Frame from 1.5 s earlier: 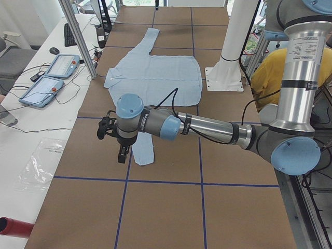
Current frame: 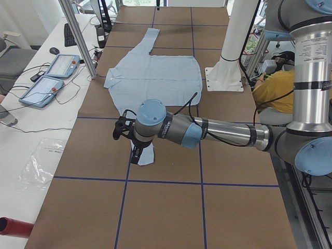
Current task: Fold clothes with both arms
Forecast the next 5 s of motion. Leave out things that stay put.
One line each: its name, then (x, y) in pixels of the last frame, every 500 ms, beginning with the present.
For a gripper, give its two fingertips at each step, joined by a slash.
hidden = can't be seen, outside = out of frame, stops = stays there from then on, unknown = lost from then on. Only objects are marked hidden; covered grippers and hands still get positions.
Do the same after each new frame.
robot's right gripper: (159, 11)/(159, 6) (158, 16)/(157, 11) (153, 21)/(154, 17) (151, 25)/(152, 21) (150, 27)/(151, 23) (149, 29)/(150, 25) (150, 30)/(151, 27) (150, 31)/(152, 27) (151, 30)/(152, 29) (152, 29)/(152, 29) (149, 26)/(149, 26)

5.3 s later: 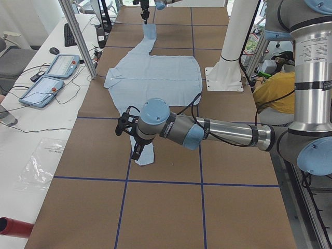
robot's left gripper: (135, 155)/(142, 137) (135, 151)/(143, 133) (135, 149)/(143, 131) (135, 149)/(143, 131) (136, 150)/(143, 133) (138, 151)/(144, 134) (141, 153)/(146, 137) (142, 162)/(145, 146) (143, 163)/(146, 148) (145, 163)/(147, 150) (148, 163)/(150, 151)
robot's right gripper: (146, 25)/(146, 25) (139, 38)/(139, 38) (135, 64)/(135, 64) (135, 71)/(135, 71) (135, 76)/(136, 75) (132, 76)/(139, 74) (133, 58)/(140, 57) (137, 49)/(143, 47) stops

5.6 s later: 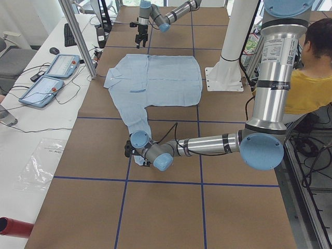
light blue shirt: (151, 89) (151, 89) (151, 88) (152, 88) (152, 85) (153, 82) (154, 80) stops
robot's left gripper: (149, 163)/(151, 151) (151, 164)/(152, 154) (152, 163)/(152, 156) (148, 147)/(148, 147) (133, 107)/(133, 107) (137, 66)/(137, 66) (140, 47)/(140, 47) (147, 46)/(146, 44) (153, 47)/(150, 36) (159, 53)/(156, 41) (157, 65)/(157, 53)
robot's right gripper: (138, 49)/(144, 47) (138, 49)/(144, 47) (138, 48)/(144, 47) (138, 48)/(144, 46) (137, 45)/(143, 43) (139, 41)/(144, 39) (140, 40)/(145, 39) (141, 40)/(146, 39) (142, 41)/(146, 40) (149, 51)/(155, 50) (171, 58)/(177, 56)

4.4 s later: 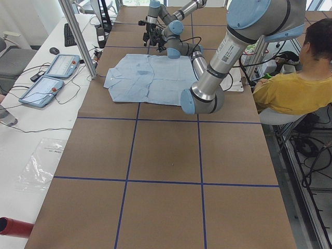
robot's left gripper: (158, 52)/(155, 39) (158, 64)/(157, 52) (160, 71)/(159, 59) (161, 72)/(161, 60) (162, 74)/(161, 62) (162, 74)/(161, 62) (162, 74)/(161, 62) (162, 74)/(161, 62) (163, 73)/(162, 61) (171, 80)/(167, 69) (187, 94)/(183, 86)
robot's right gripper: (147, 49)/(153, 48) (169, 58)/(175, 56) (181, 57)/(187, 54) (186, 55)/(193, 52) (191, 56)/(197, 53) (193, 58)/(198, 55) (191, 59)/(196, 56) (189, 59)/(193, 56) (190, 58)/(192, 57) stops

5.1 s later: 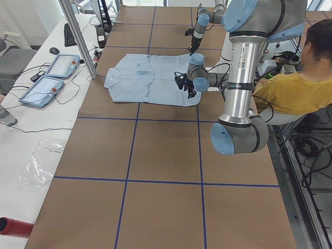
robot's left gripper: (189, 97)/(184, 89) (190, 102)/(186, 95) (196, 104)/(192, 99) (199, 106)/(195, 101) (199, 106)/(196, 102) (198, 106)/(196, 103) (197, 103)/(197, 103) (201, 94)/(201, 94) (206, 90)/(206, 90) (200, 86)/(200, 86) (180, 81)/(180, 81)
robot's right gripper: (191, 56)/(191, 56) (191, 56)/(191, 56) (191, 56)/(191, 56) (191, 56)/(191, 56) (191, 56)/(191, 56) (190, 56)/(190, 56) (190, 56)/(190, 56) (190, 52)/(190, 52) (191, 47)/(191, 47) (188, 46)/(188, 46) (176, 45)/(177, 45)

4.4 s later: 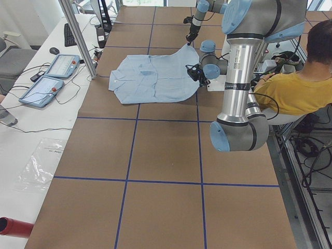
light blue shirt: (157, 77) (152, 78) (148, 78) (143, 79) (141, 79) (140, 79) stops
robot's left gripper: (202, 87)/(202, 87) (182, 81)/(182, 81) (164, 83)/(164, 83) (152, 88)/(152, 88) (140, 95)/(140, 95) (132, 100)/(132, 100) (129, 99)/(129, 99) (127, 101)/(127, 101) (126, 101)/(126, 101) (127, 104)/(126, 98) (126, 103)/(126, 96)
robot's right gripper: (189, 46)/(189, 46) (178, 45)/(178, 45) (164, 43)/(164, 43) (154, 43)/(154, 43) (147, 45)/(147, 45) (140, 49)/(140, 49) (137, 51)/(137, 51) (137, 51)/(137, 51) (137, 52)/(137, 52) (135, 52)/(135, 52) (128, 50)/(134, 48)

